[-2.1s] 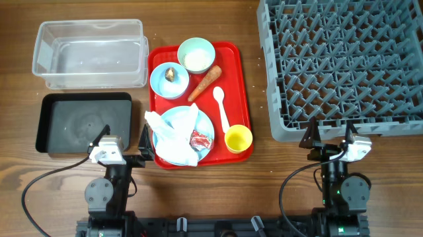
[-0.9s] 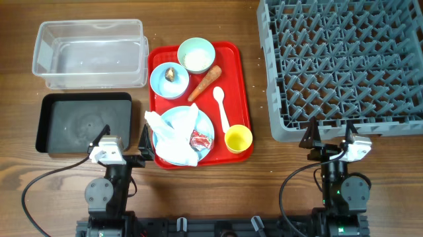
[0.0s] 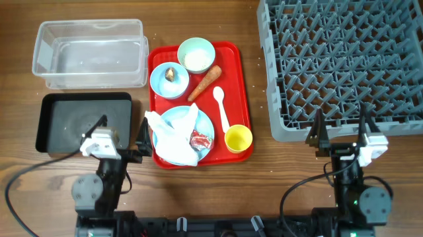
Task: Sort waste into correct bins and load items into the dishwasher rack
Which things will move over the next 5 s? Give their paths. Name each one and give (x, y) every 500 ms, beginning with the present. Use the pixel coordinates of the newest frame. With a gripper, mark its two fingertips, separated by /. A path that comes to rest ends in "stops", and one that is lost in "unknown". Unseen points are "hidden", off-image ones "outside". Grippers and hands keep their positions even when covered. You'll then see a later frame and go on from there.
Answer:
light blue bowl: (170, 81) (170, 81) (170, 81) (170, 81) (169, 82) (169, 83) (167, 86) (158, 93) (122, 103) (88, 111) (81, 107)
brown food scrap: (171, 74) (171, 74) (171, 74) (171, 74) hidden hidden hidden (151, 100) (116, 110) (89, 118) hidden
robot's left gripper: (107, 115)/(144, 118) (95, 59)/(136, 63) outside (144, 44)/(177, 46) (174, 88)/(198, 91) (179, 87)/(198, 89) (185, 89)/(186, 89) (189, 87)/(189, 87) (124, 93)/(124, 93) (83, 100)/(83, 100) (69, 99)/(69, 99)
robot's right gripper: (320, 109)/(361, 107) (310, 64)/(353, 55) (293, 41)/(328, 31) (287, 60)/(319, 59) (287, 61)/(319, 61) (286, 61)/(317, 62) (287, 61)/(318, 62) (288, 61)/(319, 62) stops

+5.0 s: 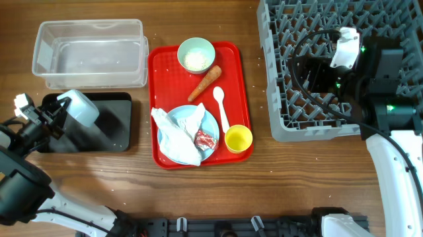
light blue bowl: (80, 108) (95, 90) (110, 73) hidden hidden hidden (170, 85) stops
robot's left gripper: (70, 99)/(70, 99) (68, 97)/(68, 97) (97, 71)/(97, 71) (186, 69)/(186, 69) (185, 83)/(187, 83) (172, 78)/(199, 85) (187, 36)/(217, 41) (199, 13)/(229, 17) (204, 43)/(226, 47) (212, 55)/(220, 57) (217, 57)/(217, 57)
robot's right gripper: (289, 62)/(321, 64) (289, 63)/(321, 64) (289, 63)/(321, 64) (287, 65)/(319, 67) (286, 67)/(317, 70) (286, 67)/(317, 70) (286, 66)/(317, 68) (286, 70)/(317, 73) stops

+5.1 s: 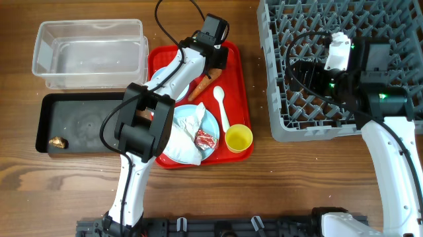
mint green bowl: (196, 55) (186, 60) (146, 84) (108, 100) (101, 103) (94, 105) (87, 106) (83, 105) (88, 107) (116, 79) (149, 58)
white rice: hidden hidden (146, 87) (105, 105) (101, 115) (96, 124) (90, 131) (89, 131) stops
robot's left gripper: (217, 57)/(217, 57) (215, 51)/(215, 51) (160, 79)/(160, 78) (115, 89)/(115, 89) (106, 110)/(106, 110) (101, 102)/(101, 102) (78, 97)/(78, 97) (72, 96)/(72, 96) (74, 96)/(74, 96) (113, 84)/(113, 84) (194, 30)/(194, 30)

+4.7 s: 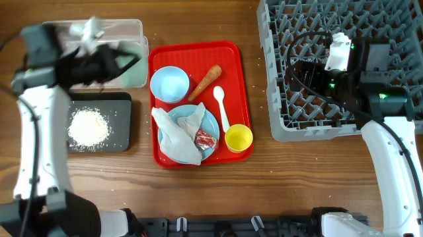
mint green bowl: (130, 65) (162, 52) (181, 45) hidden hidden (182, 57) stops
carrot: (206, 82) (206, 82) (206, 82) (206, 82) (206, 82) (206, 82) (206, 83) (207, 84) (191, 87) (117, 97) (81, 111)
red wrapper: (206, 140) (206, 140) (206, 140) (206, 140) (206, 140) (206, 140) (206, 140) (204, 141) (199, 146) (199, 143) (199, 142)
robot's left gripper: (141, 54)/(141, 54) (200, 36)/(200, 36) (199, 53)/(201, 53) (188, 58)/(211, 63) (207, 68)/(227, 77) (207, 76)/(223, 84) (198, 75)/(214, 83) (208, 83)/(211, 85) (207, 73)/(211, 75) (119, 74)/(124, 73) (75, 115)/(78, 111)

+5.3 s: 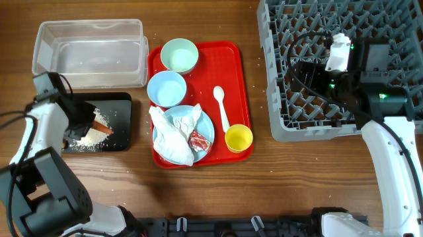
crumpled white napkin: (174, 134) (174, 134) (174, 134) (175, 134) (179, 131) (182, 129) (181, 129) (174, 110) (119, 58) (97, 45) (94, 44)
red wrapper: (199, 142) (199, 142) (199, 142) (199, 141) (201, 137) (203, 134) (201, 138) (188, 122) (138, 68) (120, 53) (121, 53)
light blue plate: (184, 135) (184, 135) (184, 135) (185, 134) (192, 130) (199, 127) (198, 131) stops
robot's left gripper: (89, 125)/(91, 121) (91, 128)/(96, 115) (83, 106)/(99, 86) (164, 123)/(186, 116) (172, 132)/(198, 125) (183, 125)/(191, 124) (185, 126)/(185, 126) (181, 104)/(181, 104) (112, 46)/(112, 46) (93, 35)/(93, 35) (86, 50)/(112, 37)

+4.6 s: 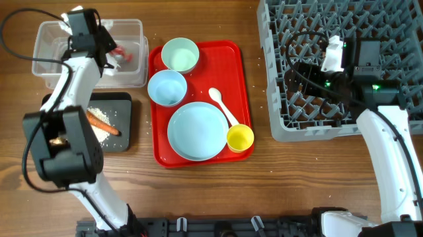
crumpled white napkin: (96, 45) (93, 44) (91, 43) hidden (105, 49) stops
yellow cup: (240, 138) (240, 138) (240, 138) (240, 138) (240, 138) (240, 138) (240, 138) (239, 138) (239, 138) (234, 123) (236, 99)
robot's left gripper: (97, 40)/(97, 40) (86, 54)/(114, 40) (87, 38)/(92, 37) (83, 21)/(90, 19) (97, 46)/(107, 43) (95, 51)/(125, 43) (172, 83)/(203, 86) (223, 120)/(244, 130) (228, 134)/(233, 136) (226, 129)/(226, 129) (226, 100)/(226, 100)
robot's right gripper: (286, 75)/(317, 81) (286, 74)/(317, 80) (287, 71)/(317, 76) (287, 71)/(317, 77) (286, 73)/(317, 78) (286, 73)/(317, 78) (286, 73)/(317, 79) (286, 79)/(317, 85) (287, 81)/(318, 87) (286, 76)/(316, 82) (275, 76)/(302, 77)

